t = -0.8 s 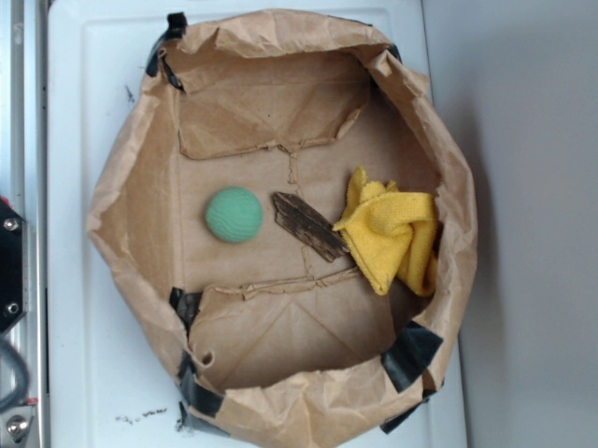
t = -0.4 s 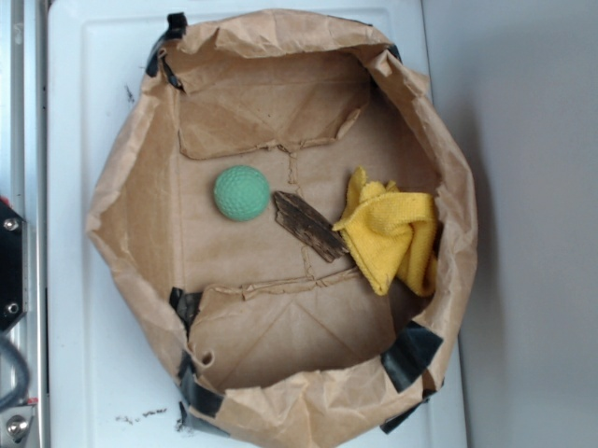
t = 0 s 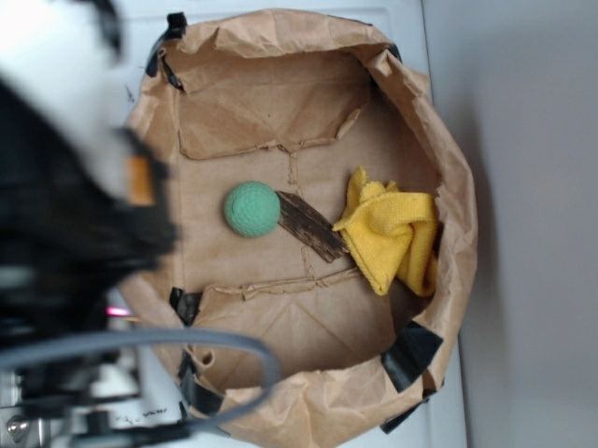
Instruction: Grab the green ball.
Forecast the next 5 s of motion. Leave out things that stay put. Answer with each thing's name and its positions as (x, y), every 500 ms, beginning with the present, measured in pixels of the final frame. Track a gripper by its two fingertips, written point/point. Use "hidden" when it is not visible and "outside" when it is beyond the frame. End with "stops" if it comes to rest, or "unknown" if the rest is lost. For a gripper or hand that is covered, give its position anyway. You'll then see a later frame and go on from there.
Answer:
black robot gripper: (79, 359)/(84, 201) (142, 328)/(150, 181) (215, 288)/(226, 162) (247, 254)/(262, 150) (254, 233)/(273, 149) (246, 238)/(265, 155) (235, 243)/(257, 159) (240, 238)/(258, 156) (249, 241)/(268, 162) (260, 244)/(278, 174) (267, 239)/(279, 181)

